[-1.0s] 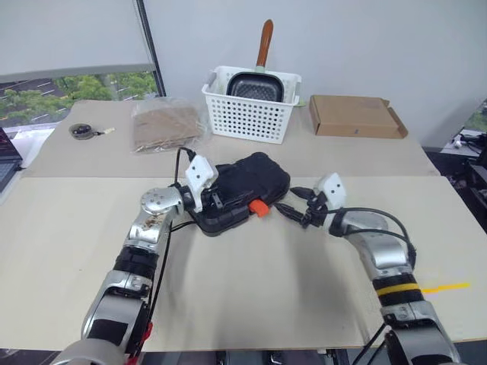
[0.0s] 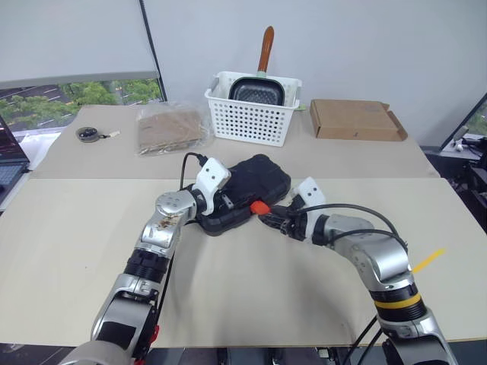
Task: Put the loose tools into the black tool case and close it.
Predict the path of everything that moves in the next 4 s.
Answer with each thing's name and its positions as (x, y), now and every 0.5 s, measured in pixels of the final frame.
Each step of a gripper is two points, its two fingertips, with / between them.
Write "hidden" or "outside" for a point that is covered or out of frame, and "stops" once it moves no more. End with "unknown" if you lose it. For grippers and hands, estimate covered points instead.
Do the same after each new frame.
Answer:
black tool case with orange latch: (237, 194) (233, 194) (228, 193) (232, 194) (231, 194) (228, 194) stops
left gripper: (240, 182)/(256, 195) (236, 183)/(252, 196) (233, 183)/(249, 196) (234, 180)/(250, 194) (229, 179)/(246, 191) (227, 179)/(243, 191) (225, 178)/(241, 191) (226, 179)/(242, 192) (203, 186)/(224, 205)
right gripper: (258, 216)/(267, 207) (251, 217)/(261, 209) (244, 217)/(254, 210) (246, 221)/(266, 207) (247, 219)/(257, 213) (246, 216)/(255, 211) (250, 208)/(256, 204) (241, 199)/(247, 195) (276, 205)/(283, 198)

